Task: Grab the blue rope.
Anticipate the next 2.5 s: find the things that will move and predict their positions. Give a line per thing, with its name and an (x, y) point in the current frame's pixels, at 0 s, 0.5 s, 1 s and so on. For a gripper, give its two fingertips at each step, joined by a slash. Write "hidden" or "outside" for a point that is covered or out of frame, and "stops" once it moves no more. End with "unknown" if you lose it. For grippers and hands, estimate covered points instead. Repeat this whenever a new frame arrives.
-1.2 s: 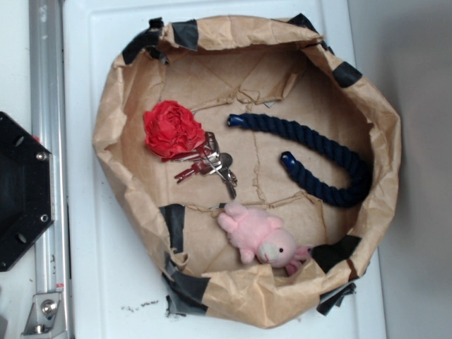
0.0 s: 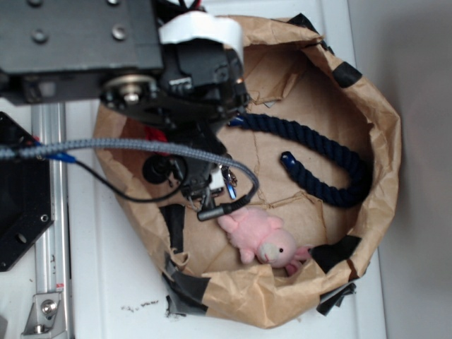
dark blue rope: (318, 158) (318, 158) (318, 158) (319, 157) (324, 152) (322, 147)
black robot gripper: (210, 192)/(205, 120) (233, 182)/(225, 113) (258, 175)/(250, 112) (291, 171)/(282, 118) (314, 164)/(309, 126) (316, 164)/(310, 133)

